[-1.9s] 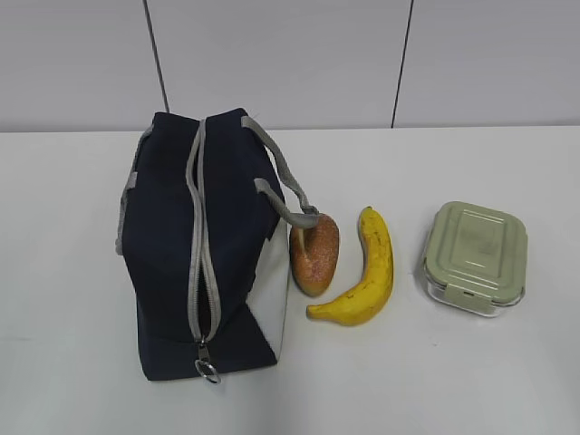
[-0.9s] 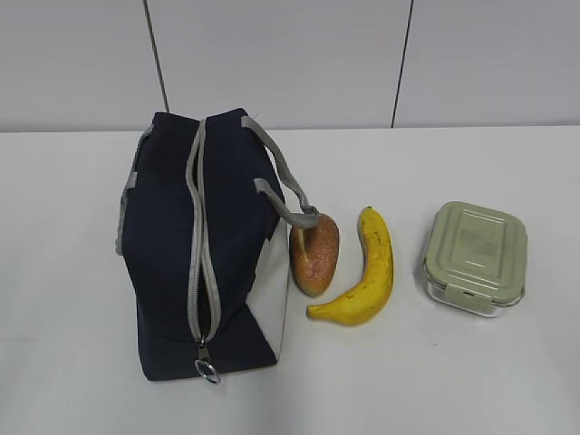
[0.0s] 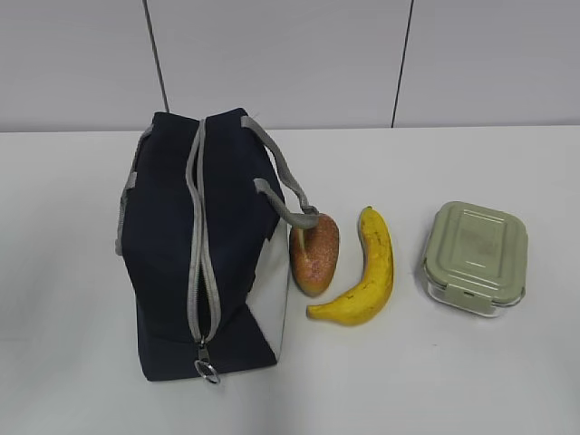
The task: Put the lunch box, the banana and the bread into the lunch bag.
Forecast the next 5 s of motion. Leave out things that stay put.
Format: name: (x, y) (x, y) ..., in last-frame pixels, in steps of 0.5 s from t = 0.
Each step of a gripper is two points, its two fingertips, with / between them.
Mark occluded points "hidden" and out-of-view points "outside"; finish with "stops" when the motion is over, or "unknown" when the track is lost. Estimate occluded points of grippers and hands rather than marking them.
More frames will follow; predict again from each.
robot's left gripper: outside (52, 153)/(96, 139) (127, 164)/(166, 150) (145, 173)/(151, 171) (146, 173)/(146, 173) stops
robot's right gripper: outside outside outside outside outside outside outside (543, 302)/outside (526, 258)/(564, 269) (520, 245)/(547, 267) (522, 252)/(548, 272)

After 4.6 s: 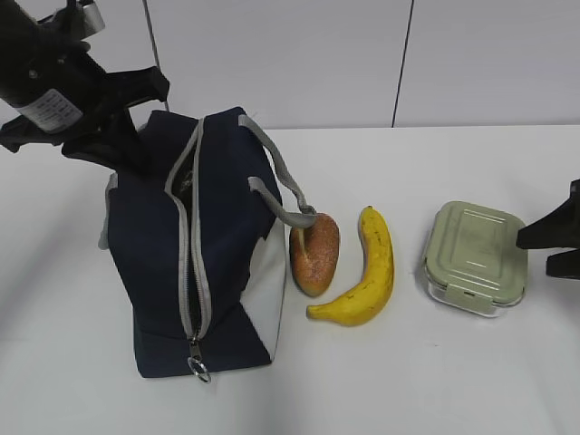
navy lunch bag: (201, 242) (201, 242) (200, 242) (199, 242) (199, 242) (199, 242) (203, 241) (210, 238) (218, 236) (225, 235) (227, 236)
green-lidded lunch box: (475, 258) (475, 258) (476, 258) (475, 254) (469, 233) (463, 211) (433, 190) (368, 169) (303, 148) (271, 164) (259, 184)
brown bread roll: (314, 254) (314, 254) (314, 254) (314, 254) (314, 254) (314, 254) (316, 254) (319, 254) (322, 254) (334, 256) (340, 256)
robot's left gripper: (146, 170)/(146, 170) (146, 170)/(146, 170) (144, 170)/(144, 170) (142, 171)/(142, 171) (142, 171)/(142, 171) (142, 171)/(142, 171) (150, 168)/(150, 168) (186, 149)/(186, 149) (190, 147)/(190, 147) stops
robot's right gripper: (520, 246)/(545, 269) (522, 249)/(548, 270) (505, 259)/(535, 290) (486, 250)/(511, 284) (484, 254)/(504, 282) (483, 243)/(497, 267) (451, 179)/(459, 206) (404, 81)/(410, 113) (315, 77)/(325, 112) (297, 164)/(313, 189) (282, 184)/(303, 204)

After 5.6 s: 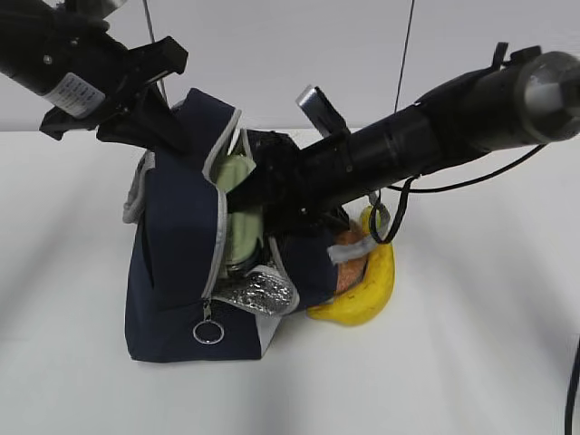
green-lidded lunch box: (223, 214) (215, 233) (209, 235) (205, 242) (205, 252) stops
yellow banana: (364, 275) (364, 275) (364, 275) (364, 275) (364, 275) (364, 275) (364, 275) (364, 275) (364, 275) (364, 276) (387, 272)
robot's left gripper: (187, 148)/(187, 148) (187, 152)/(187, 152) (186, 153)/(186, 153) (186, 154)/(186, 154) (164, 170)/(164, 170) (160, 172)/(160, 172) stops
robot's right gripper: (227, 204)/(250, 222) (225, 233)/(247, 252) (225, 231)/(248, 251) (220, 229)/(246, 253) (228, 183)/(259, 203) (319, 201)/(358, 211) (346, 240)/(387, 248) (373, 276)/(412, 289) (360, 261)/(398, 273) (364, 277)/(395, 286) (377, 276)/(400, 282)

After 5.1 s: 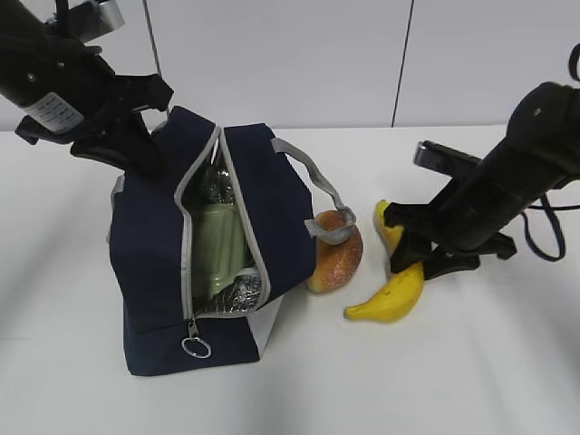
yellow banana: (395, 270) (348, 164) (252, 172) (233, 213) (239, 223) (224, 211) (219, 231) (218, 237) stops
robot's right gripper: (395, 269)/(418, 274) (374, 163)/(396, 173) (254, 153)/(274, 167) (240, 219)/(260, 230) (249, 222)/(270, 231) (226, 198)/(247, 210) (207, 181)/(244, 205) (246, 165)/(287, 183) (328, 262)/(375, 272) (330, 271)/(376, 291) (313, 266)/(361, 283)

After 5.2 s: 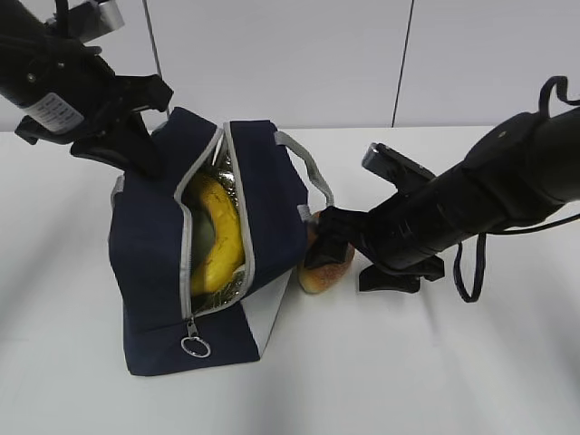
brown bread roll: (325, 252) (317, 251) (314, 250) (376, 203) (377, 159) (284, 120) (227, 189) (214, 221) stops
robot's right gripper: (306, 265)/(353, 283) (300, 247)/(345, 264) (300, 248)/(331, 258) (342, 226)/(365, 232) (401, 147)/(424, 157) (289, 95)/(306, 118) (227, 183)/(248, 200) (199, 171)/(235, 204) (231, 130)/(261, 162) (280, 150)/(314, 168) (278, 188)/(306, 200)

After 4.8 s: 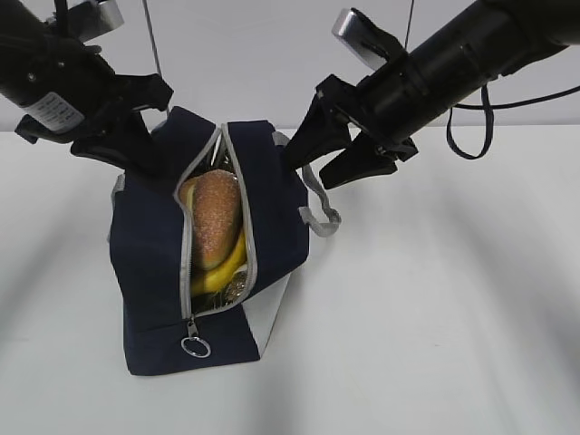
navy lunch bag: (209, 238) (210, 237) (211, 234) (269, 210) (302, 186) (306, 178) (301, 189) stops
yellow banana: (217, 244) (220, 245) (225, 247) (277, 223) (308, 199) (309, 185) (304, 189) (301, 191) hidden hidden hidden
robot's left gripper: (159, 171)/(159, 171) (159, 171)/(159, 171) (180, 163)/(180, 163) (255, 123)/(255, 123) (273, 123)/(273, 123) (277, 110)/(277, 110) (264, 126)/(273, 125) (242, 120)/(270, 117) (209, 90)/(239, 89) (166, 136)/(194, 144) (158, 142)/(184, 151)
robot's right gripper: (288, 165)/(320, 179) (274, 194)/(298, 205) (282, 192)/(282, 192) (333, 144)/(333, 144) (355, 132)/(356, 132) (352, 130)/(353, 130) (340, 137)/(359, 141) (344, 119)/(372, 125) (365, 152)/(392, 152) (367, 289)/(385, 269) (360, 312)/(374, 286)

